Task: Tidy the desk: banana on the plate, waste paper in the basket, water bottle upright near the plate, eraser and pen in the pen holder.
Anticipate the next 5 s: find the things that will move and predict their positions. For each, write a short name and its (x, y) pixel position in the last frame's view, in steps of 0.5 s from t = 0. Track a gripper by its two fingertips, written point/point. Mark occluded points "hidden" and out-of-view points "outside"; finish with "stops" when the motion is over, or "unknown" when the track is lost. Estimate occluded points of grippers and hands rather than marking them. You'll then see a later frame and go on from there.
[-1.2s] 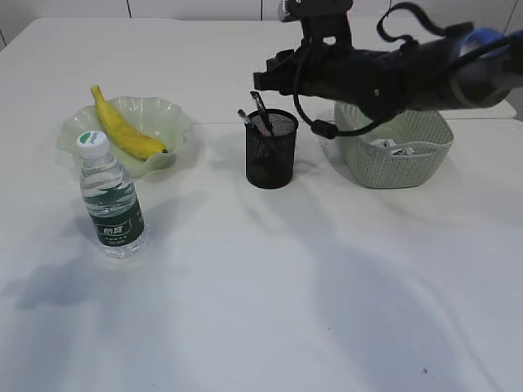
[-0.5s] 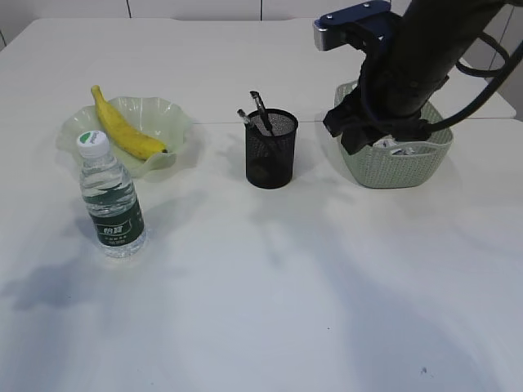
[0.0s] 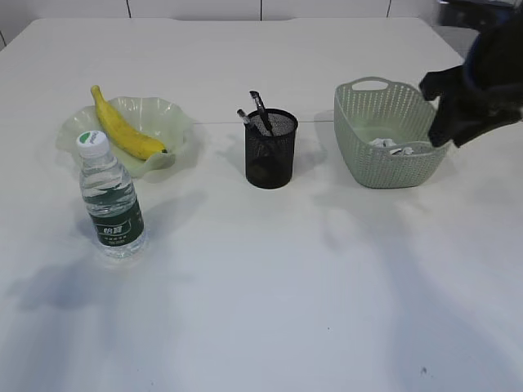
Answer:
robot's right gripper: (436, 142)/(454, 142) (521, 182)/outside outside outside outside stops

